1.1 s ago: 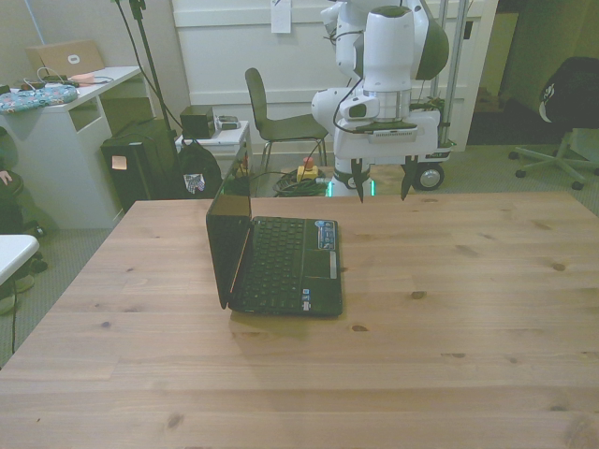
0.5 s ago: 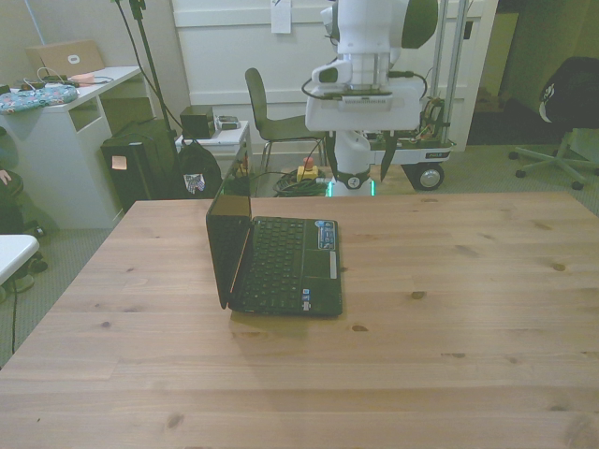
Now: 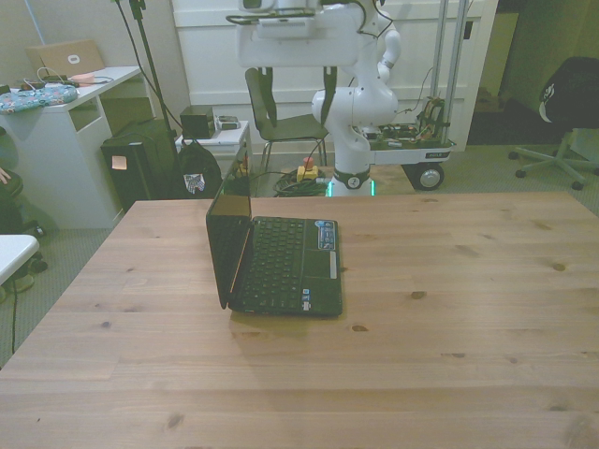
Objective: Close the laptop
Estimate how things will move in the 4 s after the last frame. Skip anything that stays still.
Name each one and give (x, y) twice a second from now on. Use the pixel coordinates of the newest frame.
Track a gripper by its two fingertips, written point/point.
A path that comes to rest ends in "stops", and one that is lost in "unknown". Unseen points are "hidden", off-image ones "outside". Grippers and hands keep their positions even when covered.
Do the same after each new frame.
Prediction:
black laptop: (270, 252) (270, 252) (270, 252) (270, 252) (270, 252) (270, 252) (270, 252) (281, 255) (286, 263)
gripper: (279, 122)/(323, 123) (188, 118)/(223, 120) (147, 156)/(179, 160) (154, 180)/(189, 184) (164, 183)/(196, 187) (173, 183)/(188, 185) (209, 196)/(211, 197) (263, 206)/(263, 206) (306, 244)/(306, 244)

